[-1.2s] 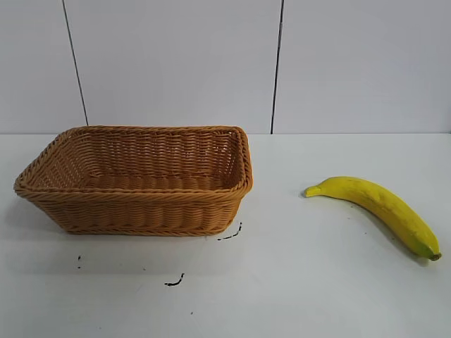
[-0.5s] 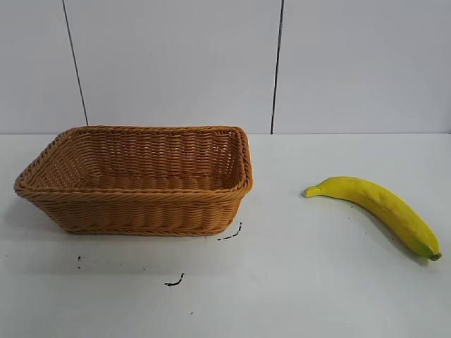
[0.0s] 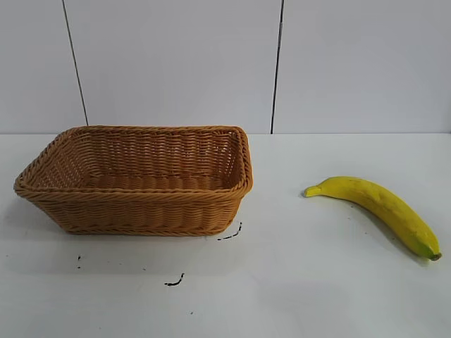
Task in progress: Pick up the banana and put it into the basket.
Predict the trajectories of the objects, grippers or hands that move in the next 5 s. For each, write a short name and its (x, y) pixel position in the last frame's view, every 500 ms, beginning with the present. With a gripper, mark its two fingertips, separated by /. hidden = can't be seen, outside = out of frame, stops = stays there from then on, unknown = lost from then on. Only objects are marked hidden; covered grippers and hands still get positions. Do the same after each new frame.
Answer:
yellow banana: (381, 208) (381, 208) (381, 208) (381, 208) (381, 208) (380, 207) (386, 162) (374, 100) (307, 88) (217, 102) (135, 119)
black robot gripper: outside outside (369, 194)/(426, 176) (365, 199)/(419, 183) (360, 207)/(408, 194) (360, 213)/(397, 203) (377, 169)/(404, 160) (363, 109)/(391, 97) (296, 99)/(321, 87) (207, 114)/(228, 105) (126, 133)/(143, 126)

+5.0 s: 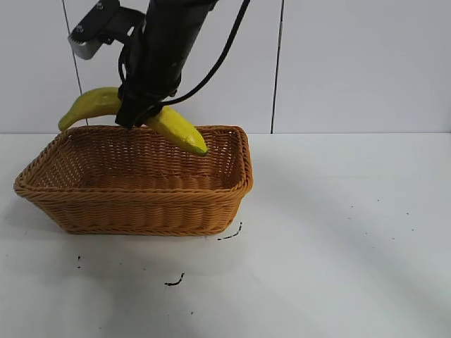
yellow banana: (135, 115) (138, 147) (141, 167) (142, 174) stops
black robot gripper: (126, 128)/(143, 121) (128, 148)/(145, 139) (128, 149)/(146, 141) (149, 119)/(185, 98) (247, 98)/(302, 81) (365, 88)/(427, 89) (383, 106)/(450, 111) outside outside outside outside

